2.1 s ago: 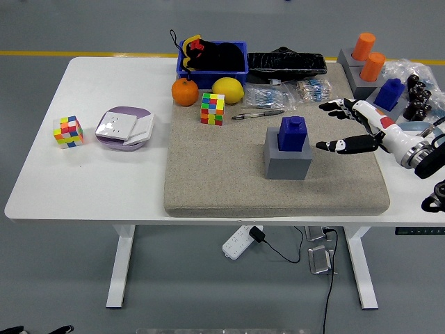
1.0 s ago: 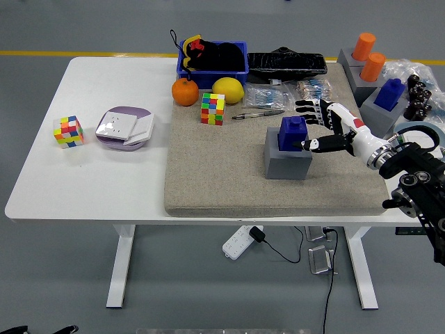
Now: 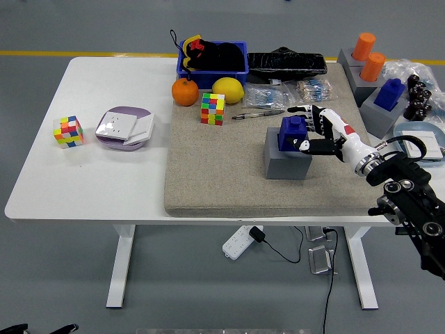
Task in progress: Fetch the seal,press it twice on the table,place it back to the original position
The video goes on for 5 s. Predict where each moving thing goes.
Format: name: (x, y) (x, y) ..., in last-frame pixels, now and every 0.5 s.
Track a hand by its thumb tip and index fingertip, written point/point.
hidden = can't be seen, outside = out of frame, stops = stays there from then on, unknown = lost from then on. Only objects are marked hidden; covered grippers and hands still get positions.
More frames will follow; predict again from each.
blue square seal: (292, 134) (292, 133) (294, 125) (317, 112) (366, 105) (382, 128) (374, 148) (362, 159) (356, 160) (348, 137) (326, 112)
right robot hand: (286, 141)/(289, 110) (286, 139)/(289, 111) (291, 128)/(293, 105) (313, 115)/(316, 90) (361, 108)/(367, 83) (378, 129)/(384, 107) (371, 148)/(376, 128) (359, 159)/(364, 140) (353, 162)/(358, 142) (345, 140)/(350, 117) (324, 117)/(327, 92)

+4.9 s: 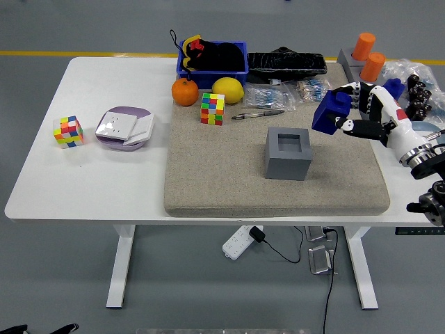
blue square seal: (331, 112) (310, 117) (296, 126) (292, 128) (291, 131) (291, 131) (292, 131) (293, 132) (292, 134) stops
right robot hand: (329, 116)/(333, 92) (308, 121)/(310, 97) (293, 129)/(293, 107) (289, 131)/(289, 109) (288, 134)/(287, 113) (287, 134)/(287, 113) (288, 134)/(287, 112) (290, 136)/(288, 115) (287, 139)/(286, 117) (285, 141)/(283, 119) (284, 145)/(282, 119)

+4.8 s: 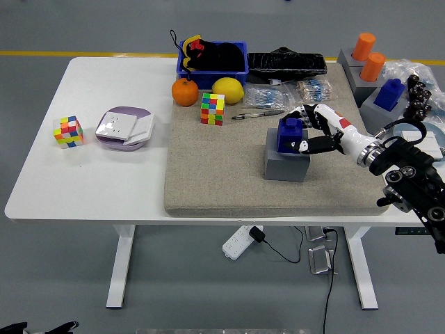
right robot hand: (284, 144)/(282, 120) (284, 146)/(281, 118) (284, 147)/(281, 115) (286, 147)/(283, 108) (291, 136)/(291, 96) (319, 127)/(323, 84) (368, 115)/(380, 74) (423, 118)/(440, 77) outside outside outside

